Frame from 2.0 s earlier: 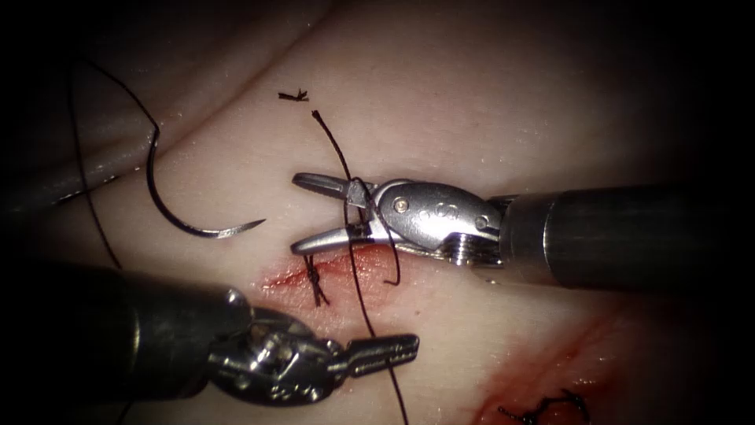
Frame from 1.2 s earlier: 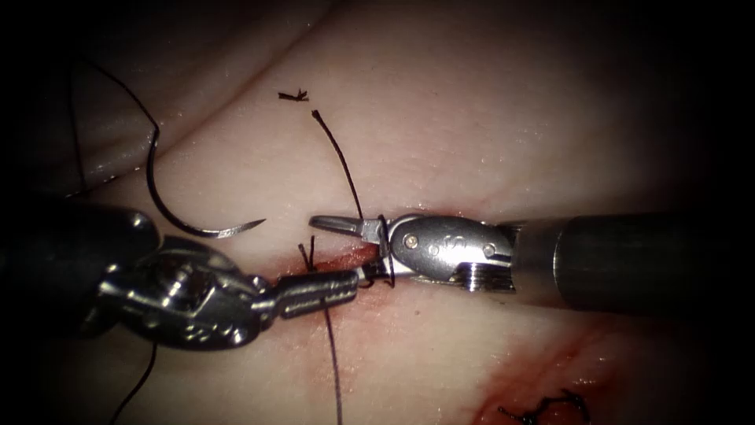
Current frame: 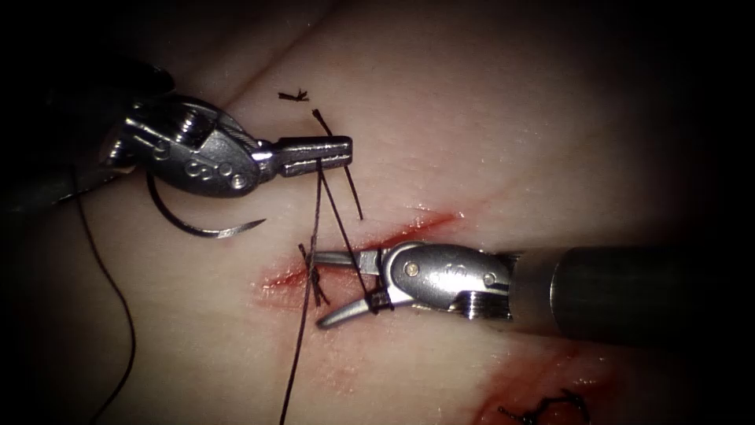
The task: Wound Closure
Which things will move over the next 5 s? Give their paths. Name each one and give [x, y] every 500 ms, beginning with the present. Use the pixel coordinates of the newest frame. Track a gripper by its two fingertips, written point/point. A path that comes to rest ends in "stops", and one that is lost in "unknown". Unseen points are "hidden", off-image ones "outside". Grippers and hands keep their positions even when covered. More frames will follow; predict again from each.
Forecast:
black suture thread: [242, 250] [246, 254] [248, 255] [247, 257] [247, 256] [251, 254] [254, 251] [257, 248] [257, 244] stops
left gripper: [352, 144]/[352, 158] [355, 169]/[355, 182] [354, 182]/[354, 194] [345, 202]/[345, 213] [347, 217]/[347, 228] [355, 227]/[355, 239] [360, 240]/[360, 252] [365, 252]/[365, 265] [363, 261]/[363, 274] [357, 260]/[359, 273] [351, 262]/[352, 274]
right gripper: [310, 256]/[317, 325] [310, 264]/[327, 331] [309, 272]/[335, 339] [315, 261]/[344, 330] [324, 228]/[347, 299] [332, 205]/[347, 272] [342, 188]/[345, 249] [352, 172]/[343, 226] [352, 152]/[333, 201] [341, 141]/[319, 181] [339, 140]/[330, 157]

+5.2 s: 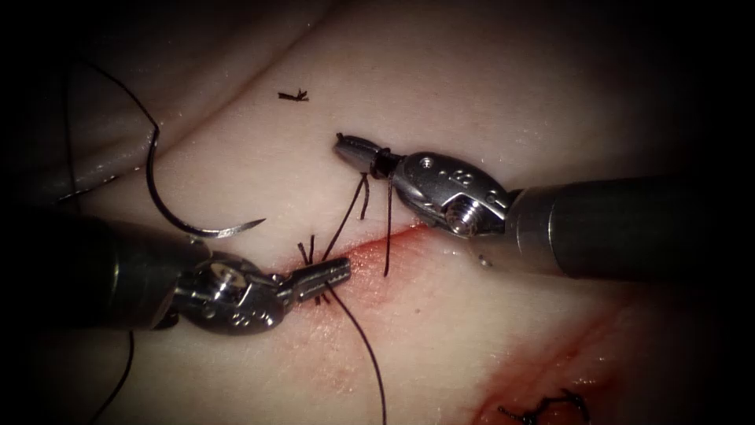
black suture thread: [255, 241] [236, 240] [217, 238] [207, 217] [207, 205] [216, 202] [222, 201] [222, 201] [224, 201] [229, 202] [238, 204]
left gripper: [348, 262]/[349, 275] [296, 188]/[298, 201] [244, 113]/[248, 128] [221, 38]/[224, 51] outside outside outside outside outside outside outside
right gripper: [339, 139]/[335, 148] [353, 189]/[349, 198] [367, 240]/[363, 248] [362, 258]/[358, 267] [381, 272]/[376, 282] [385, 278]/[381, 289] [385, 279]/[381, 289] [387, 278]/[384, 288] [398, 281]/[390, 300] [413, 278]/[393, 318] [426, 272]/[396, 330]

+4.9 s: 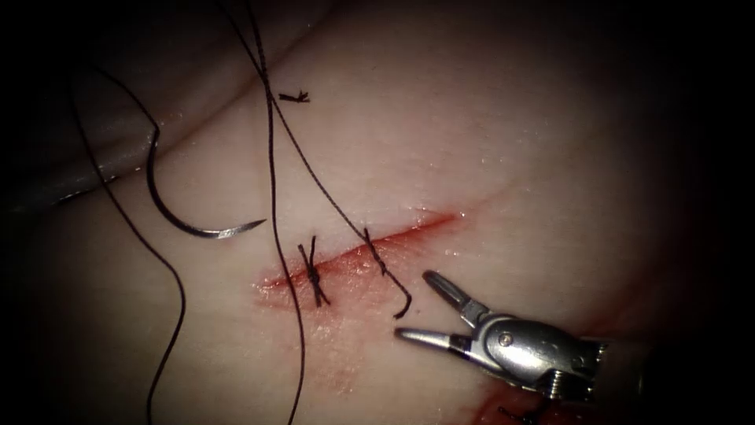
black suture thread: [232, 203] [250, 224] [262, 242] [276, 254] [285, 261] [288, 263] [288, 272] [281, 281] stops
left gripper: outside [310, 65]/[314, 85] [319, 130]/[322, 148] [343, 225]/[344, 241] [360, 260]/[360, 274] [350, 238]/[351, 251] [347, 223]/[348, 235] [348, 224]/[348, 236] [353, 221]/[354, 233] [355, 222]/[356, 235] [354, 228]/[356, 241]
right gripper: [426, 275]/[396, 333] [436, 259]/[406, 320] [415, 247]/[398, 283] [373, 219]/[369, 229] [348, 184]/[346, 196] [352, 201]/[354, 215] [377, 246]/[382, 259] [376, 329]/[382, 340] [357, 325]/[386, 360] [357, 322]/[391, 362] [367, 320]/[391, 347]

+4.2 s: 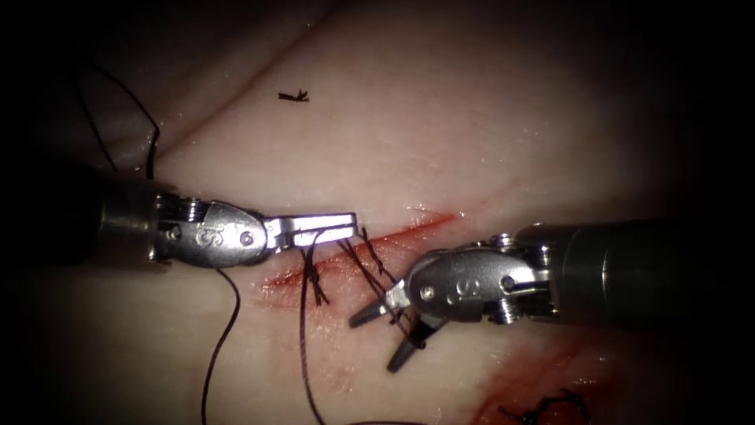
curved suture needle: [181, 215] [181, 215] [181, 215] [181, 215] [187, 225] [193, 235] [193, 239] [192, 242] stops
black suture thread: [281, 286] [278, 284] [276, 283] [274, 281] [275, 294] [277, 307] [261, 318] [245, 328] stops
left gripper: [355, 218]/[356, 231] [355, 224]/[356, 237] [354, 230]/[355, 243] [354, 236]/[355, 249] [386, 315]/[387, 328] [419, 393]/[419, 406] outside outside outside outside outside
right gripper: [350, 323]/[392, 371] [361, 321]/[391, 356] [372, 320]/[391, 342] [382, 318]/[390, 327] [376, 279]/[383, 288] [369, 240]/[375, 249] [353, 225]/[359, 235] [336, 210]/[342, 220] [331, 201]/[336, 211] [327, 195]/[332, 206] [323, 193]/[327, 204]

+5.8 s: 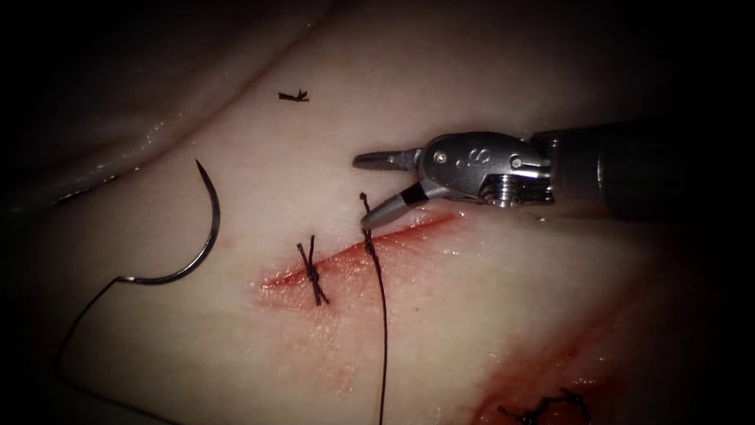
black suture thread: [236, 333] [251, 342] [265, 351] [269, 350] [266, 344] [265, 331] [264, 329] [262, 331] [262, 333] [276, 342] [297, 340]
left gripper: outside outside [353, 332]/[353, 355] [355, 274]/[357, 297] [359, 179]/[363, 199] [357, 141]/[362, 160] [344, 144]/[347, 161] [323, 152]/[326, 169] [319, 169]/[322, 182] [344, 233]/[346, 246] [377, 287]/[378, 301]
right gripper: [354, 161]/[362, 224] [354, 193]/[359, 235] [354, 225]/[355, 245] [332, 245]/[332, 255] [295, 255]/[295, 266] [261, 264]/[261, 275] [260, 275]/[260, 287] [264, 292]/[265, 306] [285, 243]/[294, 303] [335, 174]/[330, 255] [367, 146]/[341, 214]

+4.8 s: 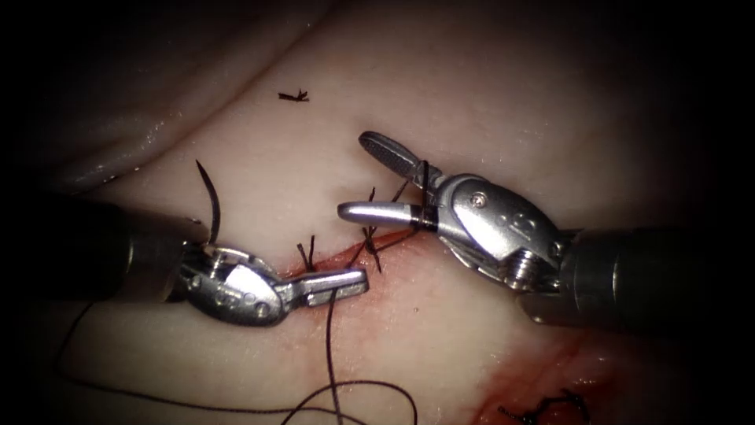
black suture thread: [290, 342] [307, 338] [311, 338] [311, 338] [311, 338] [307, 338] [285, 329] [261, 287] [240, 251] [226, 236] [224, 236]
left gripper: [366, 275]/[367, 288] [394, 305]/[395, 320] [402, 313]/[405, 328] [402, 314]/[405, 329] [402, 318]/[405, 332] [388, 312]/[390, 327] [302, 224]/[303, 238] [187, 124]/[190, 137] [102, 78]/[105, 91] [56, 69]/[59, 82] [50, 71]/[52, 83]
right gripper: [361, 137]/[339, 211] [375, 159]/[344, 217] [372, 170]/[350, 208] [377, 164]/[348, 214] [376, 166]/[347, 215] [355, 189]/[350, 199] [364, 205]/[359, 216] [382, 222]/[377, 232] [387, 239]/[383, 248] [392, 247]/[389, 257] [395, 249]/[392, 259]

